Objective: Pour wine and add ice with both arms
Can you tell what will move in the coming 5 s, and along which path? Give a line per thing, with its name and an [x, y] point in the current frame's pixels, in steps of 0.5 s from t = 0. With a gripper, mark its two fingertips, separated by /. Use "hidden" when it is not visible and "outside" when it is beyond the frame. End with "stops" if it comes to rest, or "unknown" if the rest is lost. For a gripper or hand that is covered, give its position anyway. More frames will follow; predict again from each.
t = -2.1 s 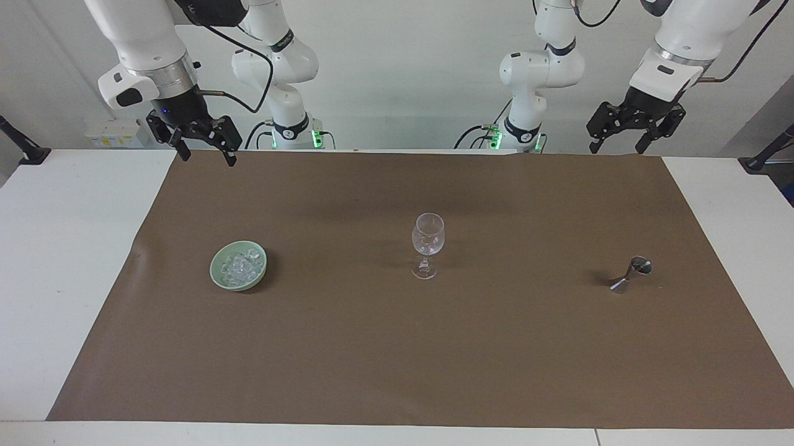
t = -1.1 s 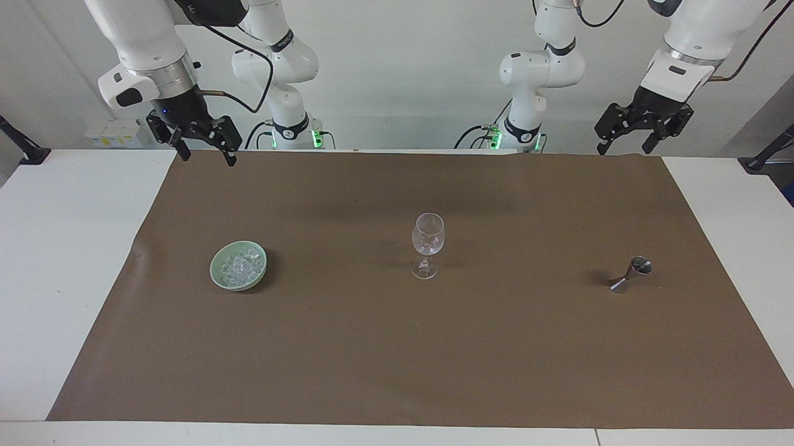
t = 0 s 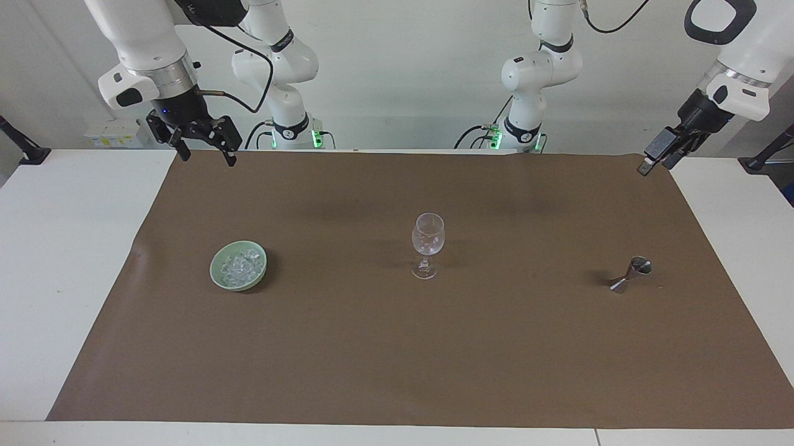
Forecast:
robot's left gripper: [645, 174]/[665, 167] [664, 182]/[668, 171] [694, 191]/[671, 176] [710, 209]/[675, 191] [703, 223]/[665, 203] [700, 227]/[661, 208] [689, 246]/[652, 226] [673, 258]/[639, 237] [661, 266]/[628, 246] [652, 277]/[618, 258] [644, 283]/[611, 264]

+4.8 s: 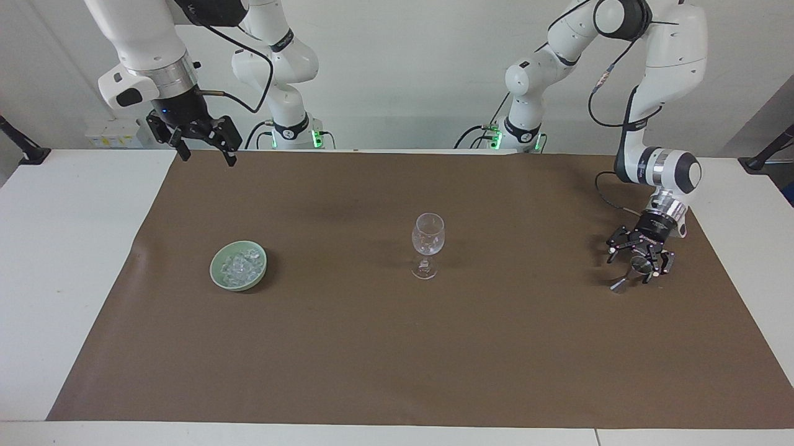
robot's left gripper: [645, 282]/[612, 263] [643, 284]/[609, 266] [646, 286]/[611, 268] [646, 288]/[613, 271] [641, 290]/[614, 276] [642, 290]/[618, 278] [640, 290]/[620, 279] [638, 289]/[622, 281] [632, 287]/[627, 285] stops

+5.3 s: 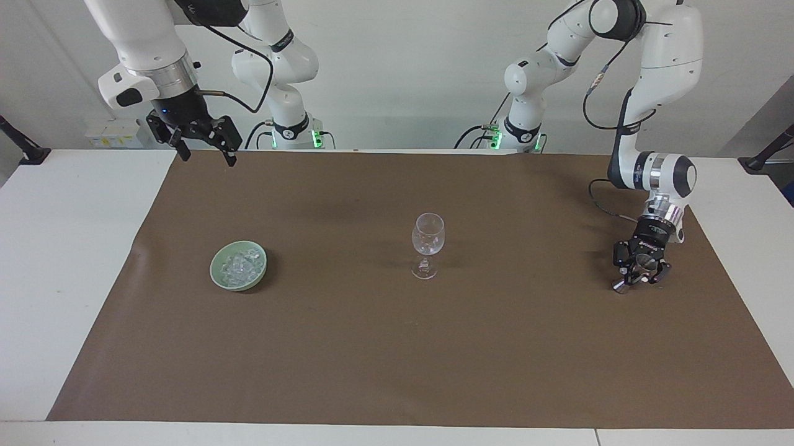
metal jigger: [634, 275] [635, 272] [635, 271] [636, 271] [638, 270] [640, 270] [640, 270] [640, 270] [635, 270] [620, 268] [600, 265]
robot's left gripper: [632, 287]/[628, 285] [635, 288]/[627, 284] [636, 288]/[626, 284] [636, 288]/[627, 284] [636, 288]/[631, 286] [636, 289]/[632, 287] [636, 289]/[632, 287] [636, 289]/[632, 287] [630, 289]/[627, 287] [614, 289]/[611, 287] [585, 287]/[581, 286]

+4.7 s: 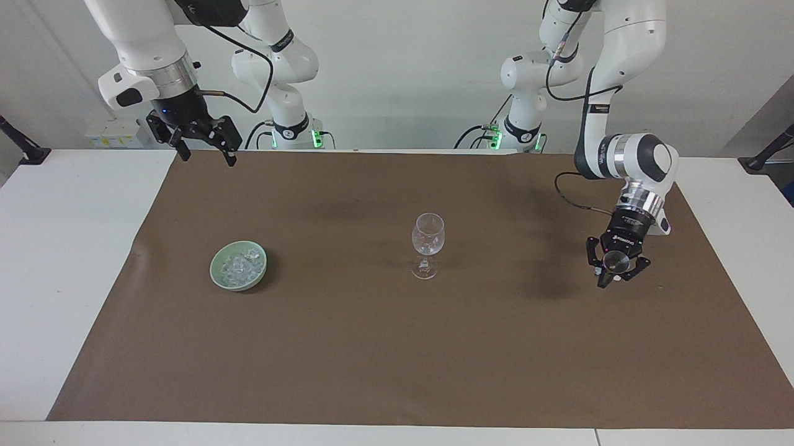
metal jigger: [613, 266] [593, 264] [560, 258] [540, 254] [516, 246] [496, 239] [489, 235] [482, 226] [474, 220] [468, 215] [464, 211]
robot's left gripper: [607, 288]/[603, 286] [574, 287]/[571, 285] [548, 280]/[544, 278] [525, 274]/[521, 272] [506, 267]/[502, 265] [492, 261]/[488, 259] [485, 255]/[482, 254] [479, 247]/[475, 246] [470, 241]/[467, 239] [465, 237]/[462, 235] [463, 233]/[460, 231]

